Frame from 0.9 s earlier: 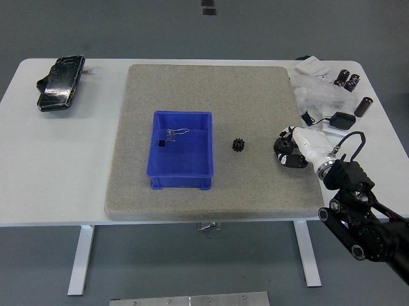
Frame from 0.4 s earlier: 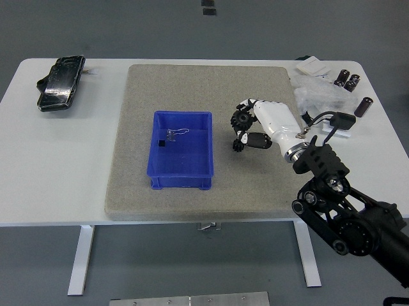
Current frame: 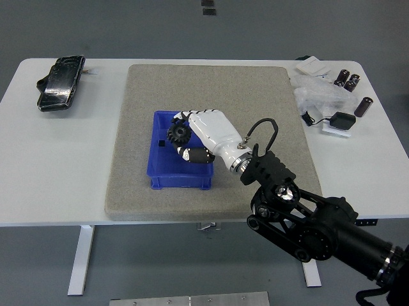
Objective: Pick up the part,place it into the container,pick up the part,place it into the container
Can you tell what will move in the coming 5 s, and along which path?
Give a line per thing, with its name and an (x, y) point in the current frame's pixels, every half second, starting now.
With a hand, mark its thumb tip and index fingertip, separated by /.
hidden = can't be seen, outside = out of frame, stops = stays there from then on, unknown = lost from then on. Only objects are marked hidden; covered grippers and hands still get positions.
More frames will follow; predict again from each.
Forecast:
large black gear: (179, 134) (184, 156) (198, 150) (198, 150) (198, 150) (198, 150) (198, 150) hidden (198, 150) stops
small black gear: hidden (238, 145) hidden hidden (238, 145) (237, 137) (217, 119) (188, 137) (178, 160) (176, 164) (176, 164)
white and black robot hand: (176, 145)/(173, 121) (177, 159)/(172, 135) (203, 132)/(208, 102) (217, 146)/(220, 120) (229, 153)/(230, 135) (234, 143)/(229, 136) (215, 125)/(207, 119) (188, 145)/(179, 138) (172, 143)/(173, 117) (215, 106)/(222, 81) (294, 92)/(296, 80)

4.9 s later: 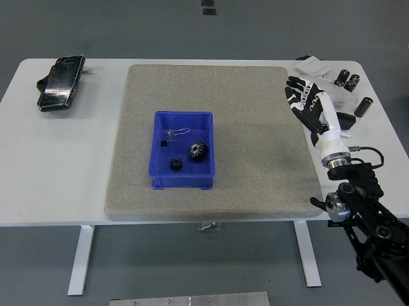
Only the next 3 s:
white and black robot hand: (287, 89)/(289, 78) (323, 102)/(325, 87) (328, 101)/(330, 85) (334, 99)/(334, 84) (336, 98)/(336, 83) (336, 98)/(336, 83) (341, 95)/(336, 82)

